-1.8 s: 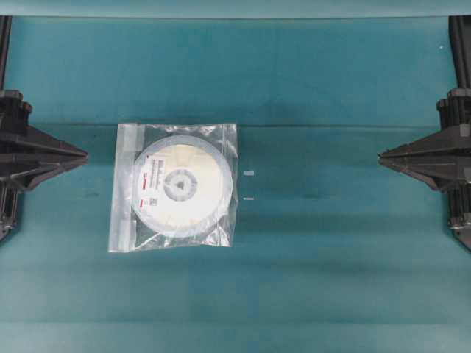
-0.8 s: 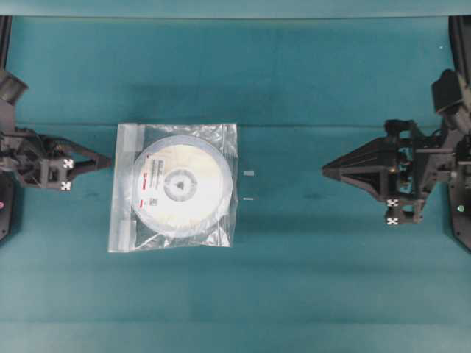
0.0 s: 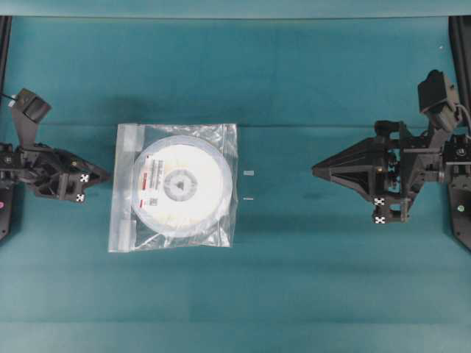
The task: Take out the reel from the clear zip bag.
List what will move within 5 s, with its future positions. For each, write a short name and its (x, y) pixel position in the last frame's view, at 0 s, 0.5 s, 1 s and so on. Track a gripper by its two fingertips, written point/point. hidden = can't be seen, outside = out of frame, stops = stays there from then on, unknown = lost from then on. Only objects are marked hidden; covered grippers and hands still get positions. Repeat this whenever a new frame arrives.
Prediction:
robot's left gripper: (110, 173)/(115, 178) (103, 169)/(121, 186) (119, 170)/(135, 185) (125, 178)/(126, 178) stops
robot's right gripper: (318, 168)/(318, 167) (317, 169)/(317, 167) (314, 170)/(314, 168) (313, 173)/(314, 172) (285, 180)/(293, 172) (244, 182)/(273, 169) (224, 183)/(255, 171) (211, 180)/(242, 169) (201, 183)/(233, 172) (200, 182)/(228, 172) (213, 179)/(222, 177)

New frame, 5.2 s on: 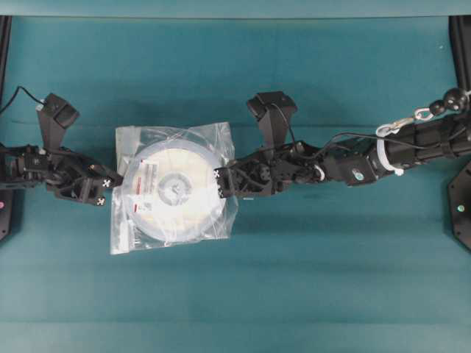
white component reel: (174, 190) (177, 190) (204, 192) (223, 193) (241, 193) (259, 194) (276, 195) (292, 195) (301, 195) stops
robot's right gripper: (217, 177)/(223, 176) (223, 178)/(228, 177) (249, 180)/(255, 179) (271, 182)/(276, 181) (288, 183)/(293, 182) (307, 185)/(312, 184) (324, 184)/(329, 184) (341, 184)/(344, 184) (349, 183)/(351, 183) stops

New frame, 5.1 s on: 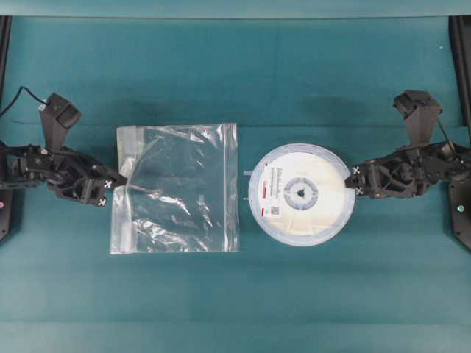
robot's left gripper: (125, 179)/(125, 179) (124, 179)/(125, 179) (120, 171)/(135, 186) (120, 167)/(139, 187) (118, 154)/(135, 176) (93, 136)/(104, 165) (92, 147)/(96, 186) (88, 140)/(87, 187) (84, 138)/(83, 185) stops
robot's right gripper: (344, 182)/(355, 181) (334, 181)/(363, 179) (333, 179)/(362, 177) (333, 176)/(361, 175) (335, 173)/(360, 169) (345, 163)/(361, 150) (342, 177)/(350, 140) (364, 187)/(362, 137) (376, 183)/(373, 129) stops

